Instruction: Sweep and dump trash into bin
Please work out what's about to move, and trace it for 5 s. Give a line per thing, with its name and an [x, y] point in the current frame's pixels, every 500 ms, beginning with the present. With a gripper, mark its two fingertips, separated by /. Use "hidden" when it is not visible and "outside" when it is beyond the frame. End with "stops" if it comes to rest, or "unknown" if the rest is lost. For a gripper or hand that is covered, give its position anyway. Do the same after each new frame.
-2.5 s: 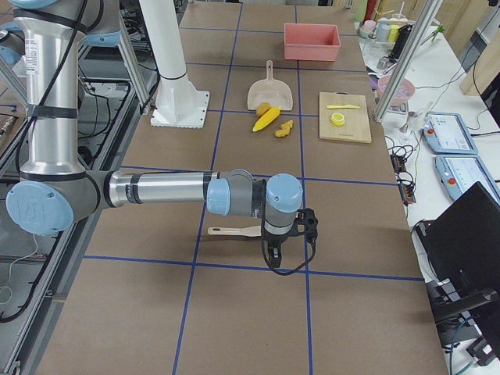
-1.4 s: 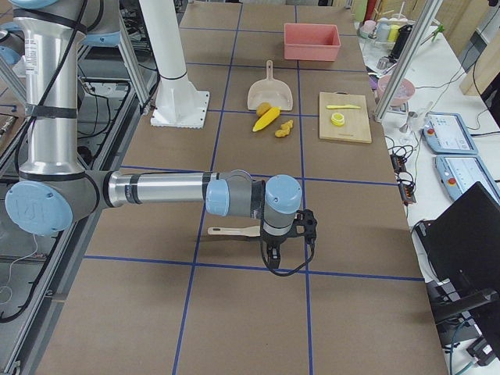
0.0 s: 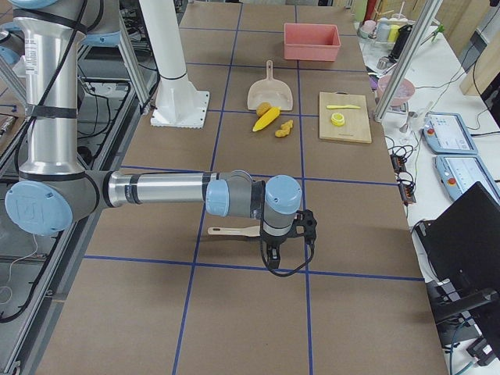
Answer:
robot's left gripper: outside outside outside [294, 3]/[286, 7] [293, 24]/[280, 26] [284, 48]/[267, 48] [280, 55]/[264, 55] [281, 58]/[265, 59] [281, 64]/[265, 64] [277, 70]/[262, 70] [273, 75]/[258, 75]
robot's right gripper: [269, 235]/[271, 263] [268, 237]/[269, 265] [268, 238]/[269, 265] [273, 235]/[275, 263] [276, 225]/[277, 251] [267, 206]/[266, 229] [238, 215]/[238, 238] [228, 216]/[230, 239] [228, 223]/[230, 246] [227, 222]/[227, 244] [223, 225]/[224, 244]

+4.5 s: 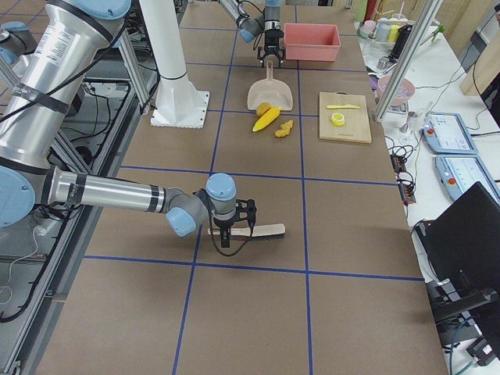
beige hand brush: [250, 232] [250, 225] [251, 217] [251, 210] [254, 188] [258, 164] [258, 149] [258, 135] [256, 122] [256, 113] [257, 105]
yellow toy corn: [266, 119] [266, 119] [266, 119] [266, 119] [266, 119] [266, 119] [267, 118] [267, 118] [270, 115] [271, 109] [271, 102]
brown toy potato: [263, 109] [263, 109] [263, 109] [263, 109] [263, 109] [263, 109] [263, 109] [263, 109] [263, 109] [263, 104] [262, 98]
robot's left gripper: [277, 70]/[262, 70] [273, 75]/[258, 75] [275, 79]/[260, 79] [275, 82]/[259, 83] stops
robot's right gripper: [227, 222]/[227, 244] [223, 225]/[224, 244] [222, 229]/[222, 235] [223, 212]/[223, 219] [229, 190]/[230, 195] [233, 160]/[233, 166] [234, 137]/[234, 142] [231, 131]/[230, 135] [232, 118]/[232, 122] [231, 110]/[230, 113] [233, 101]/[233, 105]

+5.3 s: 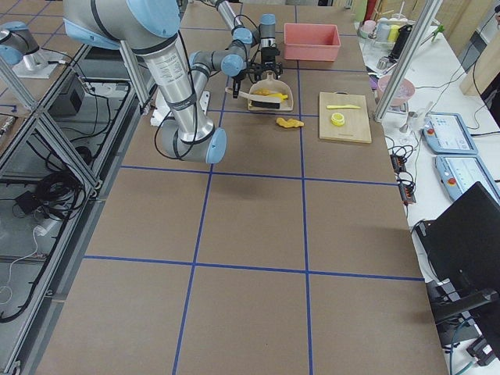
beige hand brush: [257, 99] [267, 98] [274, 103] [278, 116] [278, 119] [272, 110] [268, 101] [269, 103] [277, 119] [285, 135] [283, 173]
toy ginger root: [290, 123] [290, 123] [290, 123] [290, 123] [290, 123] hidden hidden [277, 96] stops
robot's right gripper: [235, 95]/[234, 99] [244, 91]/[243, 94] [251, 99]/[251, 102] [256, 120]/[257, 124] [257, 118]/[257, 122] [249, 109]/[249, 112] [244, 99]/[244, 103] [243, 92]/[243, 96] [254, 96]/[255, 99] [261, 129]/[262, 133] [259, 177]/[259, 182]

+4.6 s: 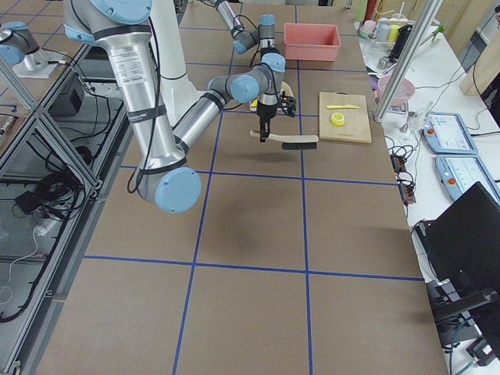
beige hand brush: [287, 140] [282, 186] [275, 218] [266, 226] [260, 233] [258, 237] [255, 234] stops
beige dustpan: [271, 91] [272, 91] [276, 89] [287, 81] [300, 67] [313, 45] [315, 29] [313, 23] [309, 24] stops
yellow toy corn: [267, 97] [268, 97] [272, 94] [284, 86] [298, 70] [314, 45] [321, 25] hidden [316, 43] hidden hidden
brown toy potato: [260, 92] [260, 93] [264, 90] [275, 84] [288, 69] [305, 46] [313, 26] [314, 33] hidden hidden hidden
toy ginger root: [278, 99] [279, 100] [283, 97] [295, 87] [308, 70] [322, 47] hidden hidden hidden hidden hidden
robot's left gripper: [273, 86]/[259, 87] [269, 88]/[263, 88] [269, 87]/[264, 88] [278, 79]/[272, 80] [290, 66]/[285, 68] [296, 46]/[294, 47] [299, 29]/[299, 30] [294, 29]/[297, 27] [292, 29]/[296, 26] stops
robot's right gripper: [262, 143]/[262, 147] [257, 189]/[257, 195] [245, 217]/[245, 224] [235, 226]/[235, 232] [232, 232]/[232, 239] [230, 234]/[230, 241] [230, 229]/[230, 241] [240, 218]/[239, 241] [249, 228]/[251, 253] [260, 236]/[263, 262] [256, 246]/[258, 273]

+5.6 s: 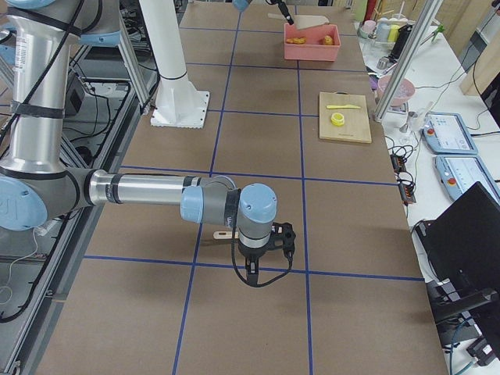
beige dustpan: [307, 21] [301, 33] [294, 45] [286, 58] [271, 72] [263, 81] [266, 84] [269, 86] [270, 88] stops
robot's left gripper: [290, 26]/[290, 26] [293, 27]/[290, 29] [297, 32]/[292, 35] [278, 52]/[272, 53] [263, 71]/[257, 71] [266, 72]/[261, 71] [270, 74]/[264, 74] [271, 78]/[265, 77] [270, 81]/[264, 80] stops
robot's right gripper: [250, 251]/[251, 279] [249, 255]/[249, 283] [250, 257]/[251, 285] [251, 256]/[252, 285] [249, 258]/[249, 286] [250, 254]/[250, 283] [251, 252]/[251, 280] [251, 251]/[251, 279] [250, 254]/[250, 282] [257, 251]/[257, 280] [260, 258]/[262, 287]

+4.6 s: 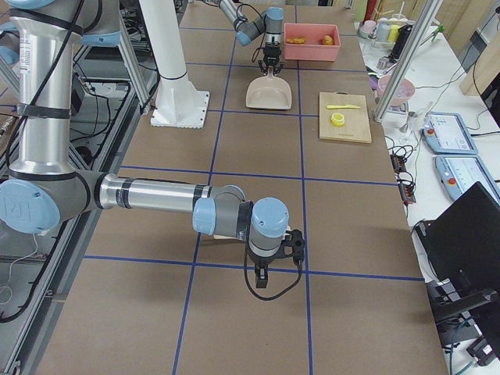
robot's left gripper: [270, 83]/[265, 82] [271, 84]/[265, 84] [271, 85]/[266, 85] [274, 84]/[263, 84] [283, 71]/[267, 72] [299, 40]/[286, 49] [296, 25]/[287, 35] [284, 8]/[281, 14] outside/[272, 0] outside/[267, 2] outside/[266, 2]
robot's right gripper: [258, 252]/[259, 281] [260, 259]/[262, 288] [259, 261]/[261, 290] [259, 261]/[260, 290] stops

